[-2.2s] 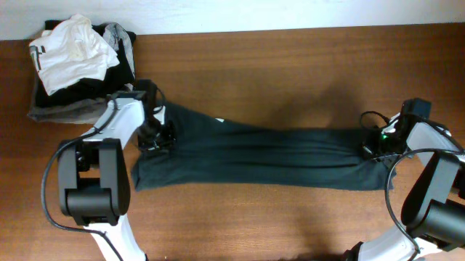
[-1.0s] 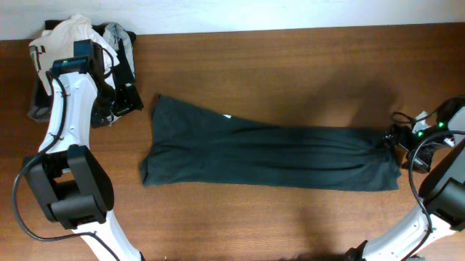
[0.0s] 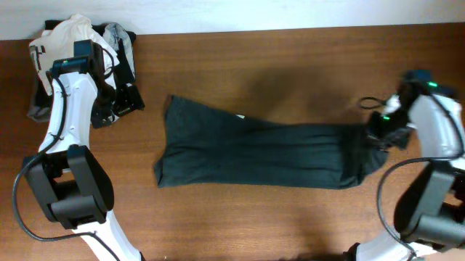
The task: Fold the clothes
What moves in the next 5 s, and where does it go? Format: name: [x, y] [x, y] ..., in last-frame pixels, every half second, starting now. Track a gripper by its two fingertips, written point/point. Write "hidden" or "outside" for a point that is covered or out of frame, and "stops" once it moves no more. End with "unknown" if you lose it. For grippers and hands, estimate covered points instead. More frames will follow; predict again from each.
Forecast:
dark Nike T-shirt: [260, 151] [241, 149] [232, 149] [232, 149] [232, 149] [232, 149] [232, 149] [232, 149] [240, 150] [245, 150] [247, 151]
robot's left gripper: [113, 123]/[143, 109] [114, 123]/[143, 109] [113, 123]/[143, 109] [114, 124]/[144, 110] [114, 125]/[144, 111] [114, 126]/[144, 111] [113, 126]/[144, 111] [113, 126]/[144, 111] [113, 126]/[145, 111] [139, 123]/[168, 112] [166, 140]/[189, 129]
robot's right gripper: [369, 145]/[369, 145] [308, 141]/[308, 141] [247, 146]/[274, 147] [266, 150]/[268, 150] [242, 176]/[242, 176] [259, 161]/[259, 161] [267, 131]/[276, 132] [265, 113]/[275, 116] [304, 155]/[309, 156] [311, 124]/[337, 133] [309, 124]/[336, 132]

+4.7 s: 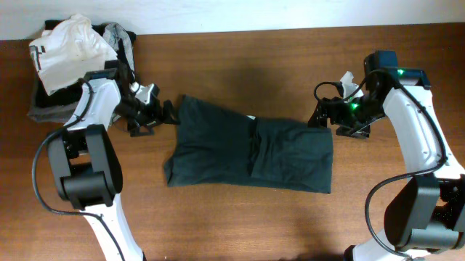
dark Nike T-shirt: [245, 150] [248, 152] [248, 151] [248, 150] [247, 150] [246, 148] [246, 147] [249, 149] [256, 158] stops
robot's left gripper: [156, 133]/[181, 123] [193, 147]/[217, 140] [174, 142]/[174, 142] [213, 111]/[214, 111] [245, 133]/[250, 135] [266, 148]/[276, 151] [216, 104]/[248, 105] [238, 117]/[251, 116] [252, 124]/[259, 125] [276, 152]/[300, 161] [193, 94]/[224, 94]
robot's right gripper: [310, 124]/[336, 132] [309, 124]/[336, 132] [309, 128]/[335, 135] [270, 151]/[295, 156] [275, 146]/[300, 156] [291, 129]/[315, 141] [313, 127]/[334, 143] [313, 129]/[334, 144] [313, 129]/[335, 145] [313, 128]/[335, 144] [317, 122]/[341, 134]

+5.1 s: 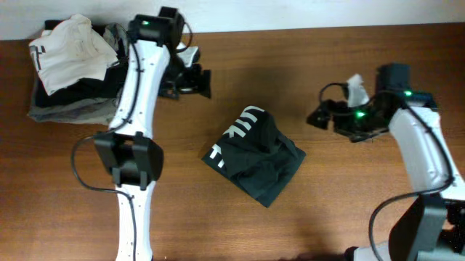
dark Nike T-shirt: [256, 154] [256, 154] [256, 154] [258, 154] [261, 154] [264, 157] [266, 160] [263, 163] [264, 164] [263, 164] [270, 167]
robot's left gripper: [182, 99]/[212, 96] [188, 140]/[219, 140] [216, 144]/[244, 149] [227, 150]/[231, 151] [241, 184]/[241, 184] [255, 206]/[257, 208] [247, 196]/[267, 214] [203, 143]/[233, 145] [203, 141]/[232, 144] [205, 135]/[234, 138] [204, 136]/[233, 139]
robot's right gripper: [307, 121]/[332, 130] [277, 131]/[307, 132] [267, 134]/[298, 135] [274, 135]/[290, 136] [305, 130]/[306, 130] [310, 128]/[319, 130] [318, 135]/[336, 143] [282, 161]/[284, 161] [307, 196]/[307, 196] [297, 148]/[298, 149] [314, 165]/[314, 165]

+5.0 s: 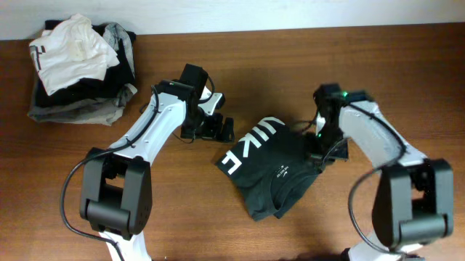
dark Nike T-shirt: [270, 167] [270, 167] [270, 167] [270, 167] [255, 142] [240, 117] [182, 73] [120, 40] [96, 44] [76, 56] [76, 57]
robot's left gripper: [204, 136]/[233, 139] [198, 134]/[229, 137] [206, 125]/[236, 128] [236, 138]/[258, 140] [266, 150]/[277, 153] [242, 118]/[244, 118] [166, 55]/[168, 56] [98, 18]/[101, 18] [54, 29]/[57, 29] [24, 60]/[59, 49] [71, 58]/[76, 56]
robot's right gripper: [314, 165]/[314, 165] [266, 192]/[268, 192] [301, 209]/[306, 209] [294, 171]/[332, 174] [295, 174]/[335, 177] [297, 176]/[336, 179] [299, 181]/[338, 185] [298, 181]/[338, 186] [298, 181]/[337, 186] [296, 184]/[335, 190] [296, 184]/[335, 190]

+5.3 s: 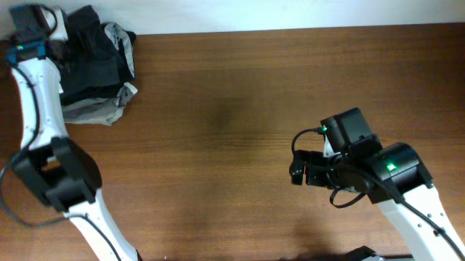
robot's left gripper: [62, 49]/[93, 40] [49, 97]/[102, 89] [84, 179]/[137, 181] [102, 202]/[149, 202] [124, 254]/[166, 250] [124, 254]/[166, 250] [124, 254]/[166, 250] [124, 254]/[166, 250] [119, 147]/[166, 163] [122, 155]/[165, 164] [122, 163]/[163, 169]
robot's right gripper: [292, 170]/[330, 175] [347, 191]/[390, 195] [360, 188]/[398, 192] [362, 188]/[401, 194] [366, 152]/[403, 162] [340, 150]/[378, 152] [332, 156]/[369, 158] stops

